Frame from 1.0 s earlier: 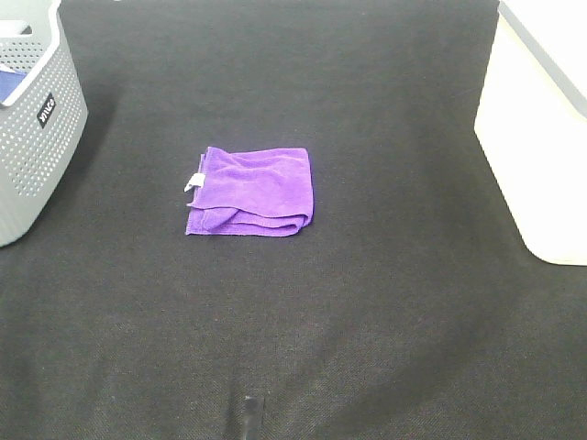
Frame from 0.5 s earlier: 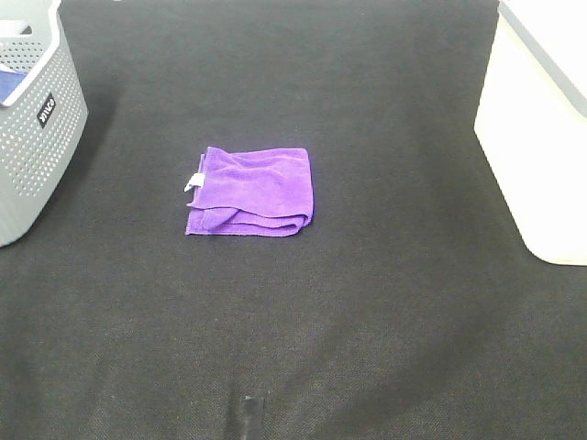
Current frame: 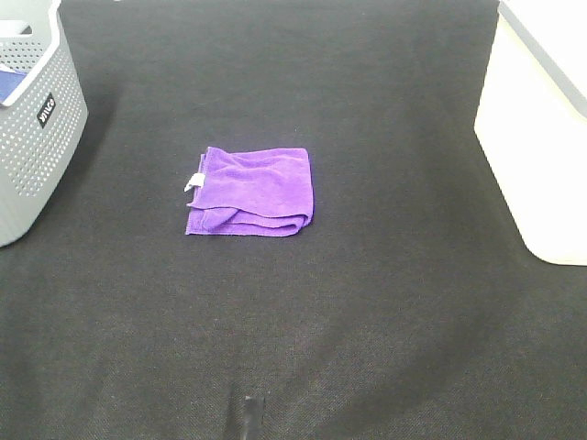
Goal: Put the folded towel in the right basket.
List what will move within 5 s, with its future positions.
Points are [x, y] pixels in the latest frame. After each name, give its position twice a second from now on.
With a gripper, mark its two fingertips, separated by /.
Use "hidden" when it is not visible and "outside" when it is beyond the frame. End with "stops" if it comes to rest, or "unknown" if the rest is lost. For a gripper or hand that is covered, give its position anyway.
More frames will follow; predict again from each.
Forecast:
black robot gripper: outside outside outside outside outside outside outside [347, 40]/[427, 72] [283, 127]/[340, 154] [295, 159]/[346, 188] [283, 160]/[333, 186]

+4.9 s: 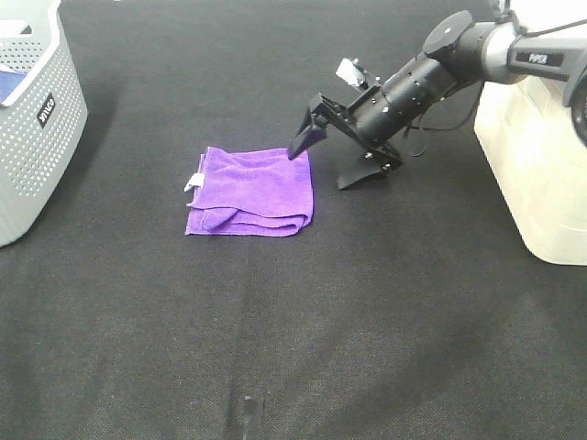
purple folded towel: [252, 192] [241, 192] [242, 193] [349, 42] [554, 11] [581, 70] hidden hidden hidden hidden hidden
black robot gripper: [290, 158]/[340, 187] [237, 175]/[284, 183] [252, 184]/[261, 186] outside outside outside outside outside outside outside outside

